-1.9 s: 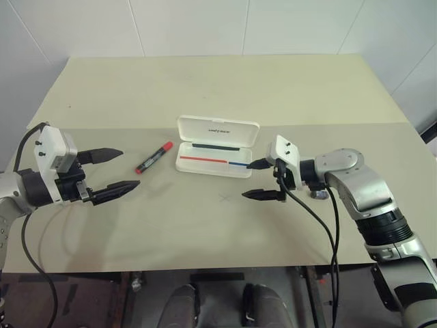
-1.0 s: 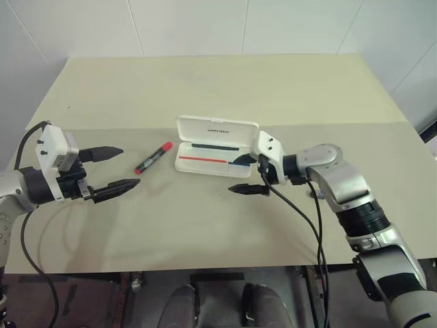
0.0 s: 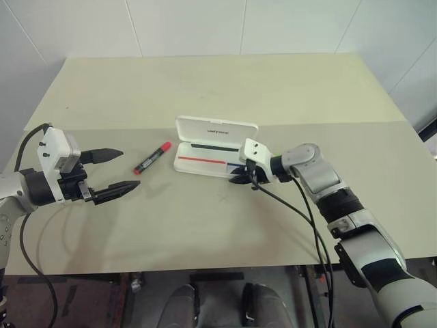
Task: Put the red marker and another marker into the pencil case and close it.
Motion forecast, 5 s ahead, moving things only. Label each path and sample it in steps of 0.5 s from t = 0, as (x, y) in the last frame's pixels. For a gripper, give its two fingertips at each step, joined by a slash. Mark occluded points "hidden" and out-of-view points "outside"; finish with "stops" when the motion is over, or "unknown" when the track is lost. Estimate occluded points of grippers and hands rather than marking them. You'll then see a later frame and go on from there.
white pencil case: (216, 147) (215, 153) (204, 172) (201, 180) stops
left gripper: (124, 153)/(141, 182) (137, 160)/(150, 195) (143, 174)/(151, 209) (143, 174)/(152, 209) (145, 175)/(153, 210) (126, 163)/(140, 194) (102, 147)/(123, 174) (88, 150)/(111, 171) (108, 151)/(129, 170) (123, 160)/(142, 176) (129, 167)/(145, 179)
right gripper: (230, 172)/(229, 180) (233, 180)/(232, 186) (228, 196)/(227, 202) (228, 203)/(227, 209) (224, 202)/(226, 214) (230, 190)/(231, 204) (237, 175)/(238, 189) (242, 161)/(242, 181) (250, 142)/(247, 169) (254, 134)/(249, 163) (253, 132)/(249, 162)

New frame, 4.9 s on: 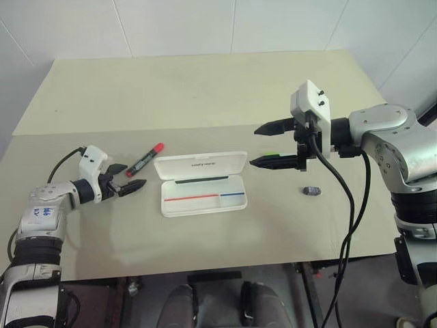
red marker: (145, 160) (146, 160) (145, 159) (162, 133) (184, 146) (195, 184) (201, 186) stops
left gripper: (128, 167)/(147, 180) (135, 170)/(139, 173) (135, 169)/(138, 172) (144, 145)/(148, 152) (160, 155)/(165, 165) (173, 186)/(175, 195) (181, 184)/(182, 194) (184, 180)/(186, 195) (195, 179)/(198, 203) (177, 159)/(182, 189) (158, 136)/(165, 169)
right gripper: (253, 133)/(249, 162) (254, 132)/(249, 162) (255, 131)/(250, 161) (268, 122)/(261, 151) (280, 115)/(271, 144) (283, 116)/(274, 143) (283, 117)/(274, 144) (283, 117)/(273, 144) (282, 117)/(273, 145) (292, 126)/(283, 152) (287, 138)/(281, 162)

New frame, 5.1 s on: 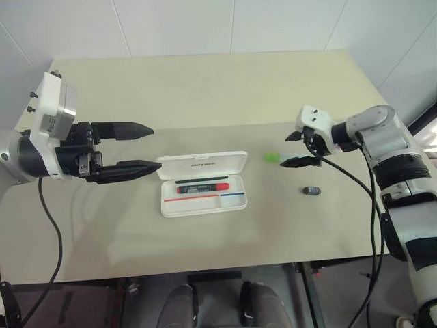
white pencil case: (201, 184) (199, 184) (197, 184) (196, 185) stops
red marker: (203, 188) (201, 188) (199, 189) (198, 189) (197, 189) stops
green-capped translucent marker: (287, 158) (284, 158) (281, 158) (265, 169) (249, 180) (208, 193) (180, 197) (174, 203) (177, 205) (180, 204) (184, 205)
left gripper: (154, 132)/(162, 165) (147, 139)/(155, 172) (141, 143)/(147, 178) (130, 154)/(138, 187) (120, 164)/(128, 196) (105, 163)/(116, 193) (100, 165)/(109, 196) (100, 166)/(107, 198) (100, 165)/(107, 198) (100, 164)/(108, 196) (103, 159)/(111, 191)
right gripper: (285, 140)/(279, 165) (285, 148)/(281, 164) (285, 154)/(282, 164) (267, 163)/(267, 175) (249, 172)/(253, 186) (211, 183)/(215, 199) (185, 188)/(188, 203) (179, 193)/(183, 209) (181, 195)/(184, 210) (186, 193)/(189, 210) (196, 189)/(201, 213)

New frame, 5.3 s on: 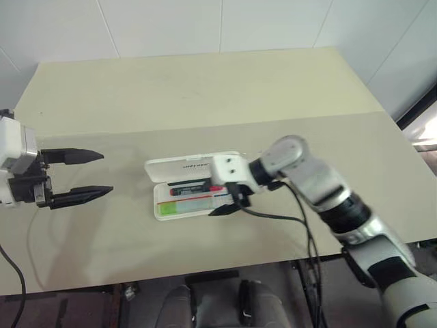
small dark blue eraser: hidden (301, 187) (301, 187) (300, 187) (264, 190) (231, 193) (223, 196) (221, 199) stops
left gripper: (104, 156)/(113, 188) (127, 154)/(135, 187) (134, 157)/(141, 189) (137, 158)/(143, 190) (138, 159)/(143, 191) (139, 159)/(144, 191) (139, 161)/(145, 193) (140, 163)/(145, 195) (133, 148)/(141, 178) (125, 130)/(137, 156) (125, 119)/(138, 138)
right gripper: (203, 187)/(208, 215) (264, 175)/(269, 198) (296, 175)/(298, 193) (298, 182)/(298, 191) (260, 186)/(262, 194) (226, 191)/(229, 198) (219, 193)/(222, 200) (217, 196)/(220, 203) (223, 192)/(226, 203) (230, 185)/(233, 203) (237, 175)/(240, 199)

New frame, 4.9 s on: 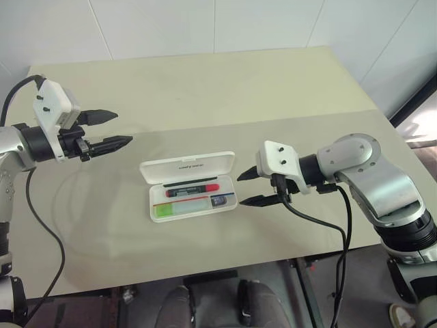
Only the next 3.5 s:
white pencil case: (190, 187) (193, 187) (193, 187) (195, 191) (196, 194) stops
left gripper: (118, 115)/(133, 138) (154, 135)/(155, 137) (173, 141)/(175, 143) (178, 163)/(179, 165) (184, 176)/(184, 179) (192, 187)/(192, 189) (194, 179)/(194, 182) (150, 135)/(152, 137)
right gripper: (236, 180)/(239, 203) (242, 158)/(242, 183) (247, 152)/(246, 178) (250, 150)/(249, 176) (251, 150)/(250, 176) (252, 151)/(250, 177) (252, 150)/(250, 176) (257, 143)/(253, 168)

